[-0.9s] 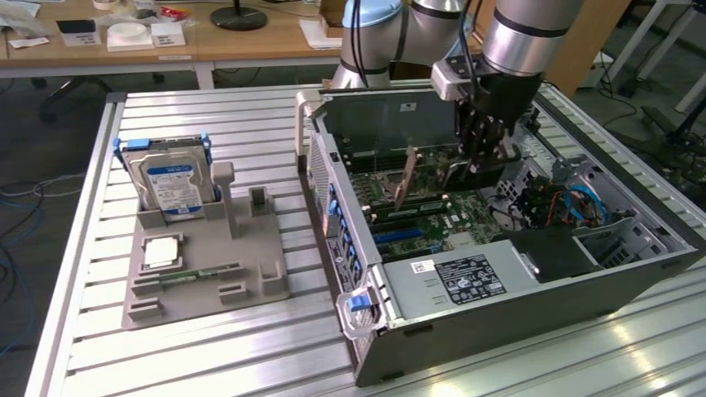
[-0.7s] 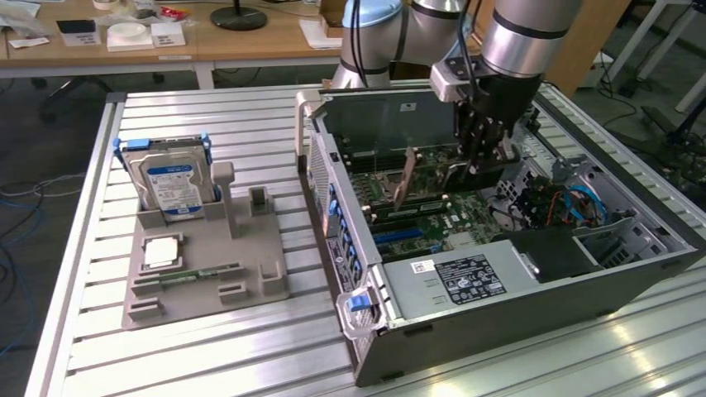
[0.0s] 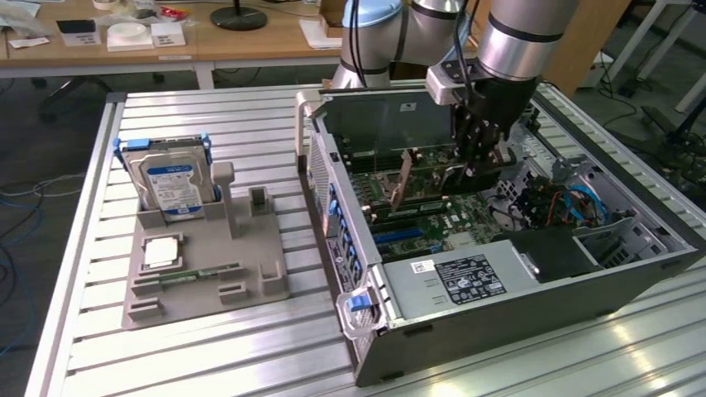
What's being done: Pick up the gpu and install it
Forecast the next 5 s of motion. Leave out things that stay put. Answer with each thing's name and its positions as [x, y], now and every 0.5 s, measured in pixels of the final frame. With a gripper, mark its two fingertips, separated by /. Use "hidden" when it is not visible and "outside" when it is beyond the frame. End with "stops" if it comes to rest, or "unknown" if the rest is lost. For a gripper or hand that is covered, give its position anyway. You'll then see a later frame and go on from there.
graphics card with metal bracket: [455, 176] [453, 178] [451, 180] [449, 180] [447, 182] [446, 182] [445, 183] [444, 184] [443, 184] stops
gripper: [459, 173]/[464, 182] [457, 175]/[462, 184] [455, 176]/[460, 184] [455, 177]/[460, 185] [453, 178]/[458, 187] [451, 180]/[456, 189] [451, 180]/[456, 189] [449, 181]/[454, 190] stops

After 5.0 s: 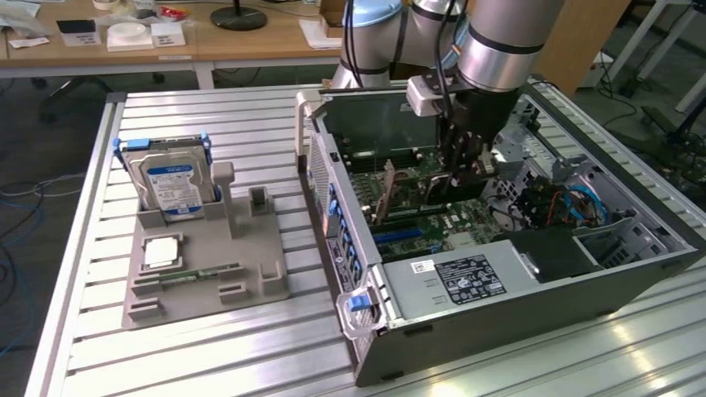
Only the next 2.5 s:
graphics card with metal bracket: [438, 186] [434, 190] [432, 193] [429, 197] [427, 201] [423, 203]
gripper: [445, 183]/[449, 191] [443, 186]/[448, 195] [440, 189]/[445, 198] [437, 192]/[442, 201] [435, 195]/[439, 204] [432, 197]/[437, 206]

